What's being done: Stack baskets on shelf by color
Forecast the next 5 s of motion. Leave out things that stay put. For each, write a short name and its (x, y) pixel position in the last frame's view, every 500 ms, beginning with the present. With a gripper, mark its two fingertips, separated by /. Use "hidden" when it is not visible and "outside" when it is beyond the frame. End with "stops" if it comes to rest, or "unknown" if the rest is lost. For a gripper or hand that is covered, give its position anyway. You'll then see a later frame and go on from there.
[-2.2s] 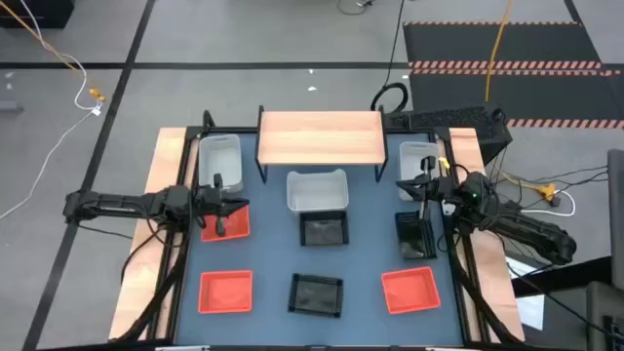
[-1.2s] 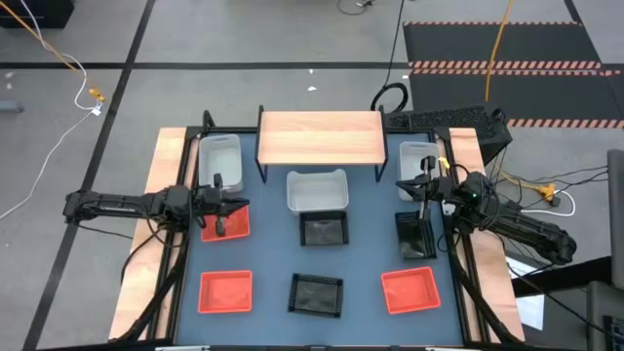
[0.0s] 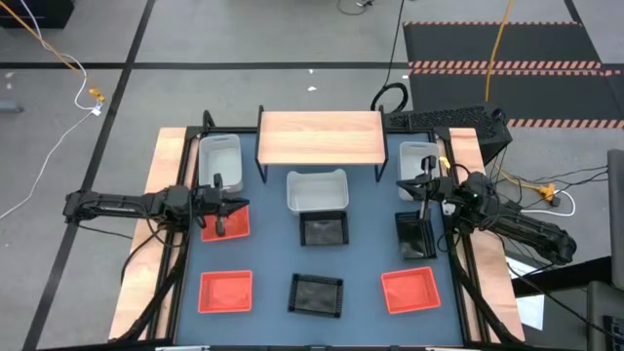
light gray basket: (220, 164) (220, 164) (220, 164) (220, 164) (220, 164) (220, 164) (220, 167) (219, 168) (217, 167) (208, 160) (207, 131)
robot's left gripper: (250, 202)/(250, 203) (244, 191)/(244, 192) (241, 175)/(242, 177) (244, 169)/(246, 173) (243, 158)/(251, 167) (242, 167)/(248, 176) (229, 169)/(239, 177) (237, 177)/(242, 184) (237, 181)/(242, 187) (235, 179)/(235, 179) (239, 153)/(239, 154)
robot's right gripper: (396, 184)/(396, 184) (403, 172)/(403, 172) (407, 163)/(407, 163) (400, 164)/(400, 163) (405, 153)/(409, 147) stops

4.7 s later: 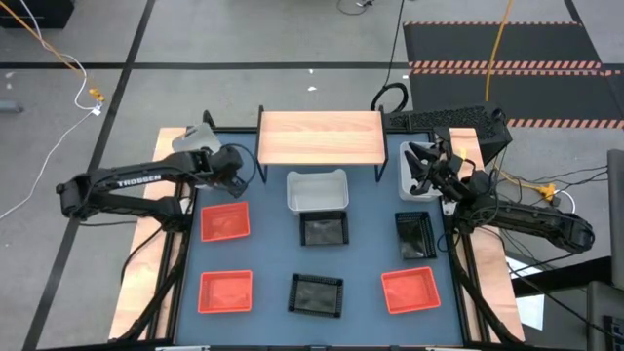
light gray basket: (204, 156) (209, 114) (237, 77) (263, 101) (278, 120) (279, 124) (283, 128) (283, 127) (280, 129) (282, 126) (283, 123)
robot's left gripper: (234, 170)/(234, 170) (242, 137)/(242, 137) (273, 111)/(273, 111) (304, 140)/(304, 140) (299, 145)/(299, 147) (294, 149)/(296, 154) (278, 145)/(280, 158) (264, 142)/(267, 155) (266, 152)/(268, 162) (267, 135)/(269, 147) (269, 134)/(270, 148)

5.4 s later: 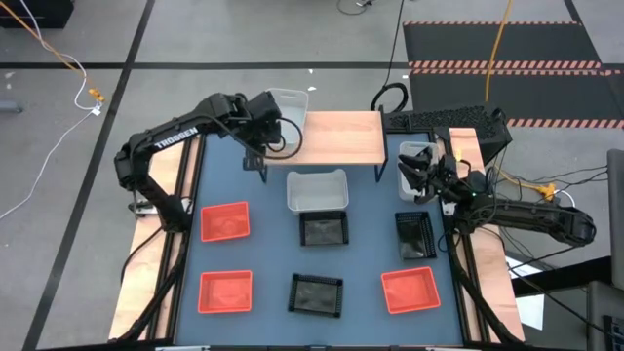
light gray basket: (317, 191) (317, 191) (317, 191) (317, 191) (317, 191) (317, 191) (317, 191) (314, 189) (315, 194) (325, 201) (321, 201)
black basket: (324, 228) (324, 228) (324, 228) (324, 228) (324, 228) (324, 228) (324, 228) (324, 228) (324, 235) (323, 247) (325, 248)
robot's left gripper: (265, 139)/(264, 149) (265, 149)/(266, 155) (256, 140)/(257, 149) (326, 188)/(327, 195) (348, 197)/(351, 202) (328, 205)/(330, 211) (326, 205)/(327, 210) (324, 205)/(324, 206) (324, 214)/(324, 214) (323, 224)/(323, 225) (313, 225)/(313, 225)
robot's right gripper: (397, 165)/(398, 158) (406, 172)/(404, 165) (408, 181)/(406, 172) (395, 189)/(394, 179) (390, 180)/(390, 173) (391, 178)/(391, 171) (395, 178)/(394, 170) (395, 178)/(394, 170) (393, 179)/(392, 171) (390, 193)/(388, 184) (369, 214)/(367, 203)

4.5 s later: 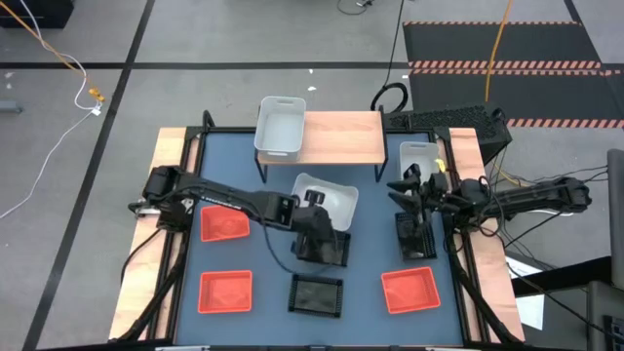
light gray basket: (325, 201) (321, 201) (316, 203) (315, 211) (315, 217) (320, 209) (325, 201) (330, 194) (331, 194) (324, 178) (303, 139)
robot's left gripper: (323, 224)/(323, 225) (313, 225)/(313, 225) (305, 227)/(304, 228) (299, 236)/(299, 236) (299, 238)/(299, 238) (307, 235)/(306, 235) (324, 227)/(319, 241) (327, 213)/(323, 230) (321, 224)/(320, 225) (311, 212)/(310, 212) (279, 144)/(279, 144)
robot's right gripper: (390, 193)/(388, 184) (369, 214)/(367, 203) (347, 230)/(342, 219) (345, 230)/(340, 220) (347, 237)/(342, 227) (348, 235)/(347, 235) (346, 234)/(346, 234) (340, 224)/(340, 224) (341, 219)/(341, 219) (353, 222)/(353, 209) (374, 198)/(378, 183)

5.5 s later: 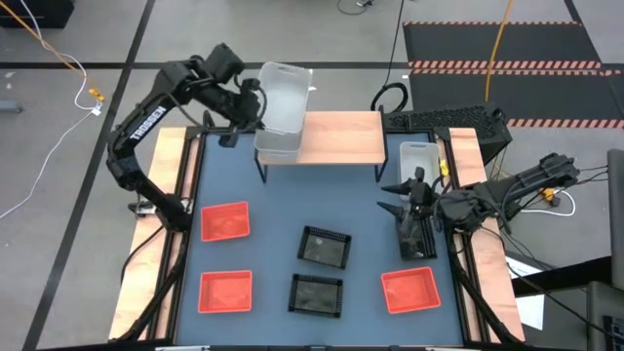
light gray basket: (283, 99) (282, 118) (282, 124) (281, 126) (281, 126) (280, 123) stops
robot's left gripper: (264, 128)/(264, 128) (266, 143)/(266, 144) (267, 145)/(266, 148) (285, 135)/(284, 143) (305, 173)/(305, 174) (303, 153)/(303, 153) (317, 158)/(318, 161) (355, 179)/(356, 188) (399, 173)/(399, 182) (407, 174)/(407, 183) (406, 189)/(405, 197)
robot's right gripper: (378, 202)/(382, 189) (377, 205)/(380, 192) (378, 205)/(380, 191) (383, 198)/(386, 185) (383, 203)/(385, 190) (381, 206)/(383, 192) (380, 198)/(384, 185) (374, 207)/(379, 196) (405, 205)/(411, 195) (412, 205)/(419, 195) (424, 199)/(432, 189)

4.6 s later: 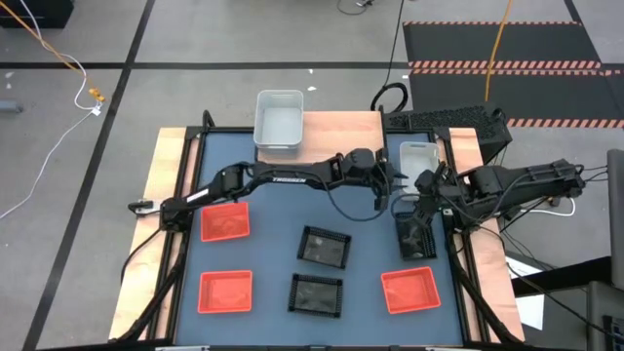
light gray basket: (420, 171) (420, 171) (419, 170) (419, 170) (418, 170) (418, 170) (434, 159) (420, 142) (363, 156) (330, 180) (326, 186)
robot's left gripper: (408, 180)/(408, 188) (401, 193)/(400, 201) (362, 175)/(361, 185) (322, 137)/(324, 147) (306, 124)/(309, 135) (299, 109)/(302, 119) (290, 110)/(292, 120) (289, 108)/(291, 118) (292, 127)/(293, 137) (297, 192)/(294, 202) (331, 208)/(326, 220)
robot's right gripper: (412, 201)/(419, 191) (425, 201)/(433, 191) (424, 204)/(430, 193) (426, 203)/(429, 196) (431, 194)/(434, 186) (432, 196)/(435, 188) (437, 191)/(438, 191) (417, 172)/(417, 172) (370, 187)/(370, 187) (344, 221)/(344, 221) (338, 222)/(338, 222)

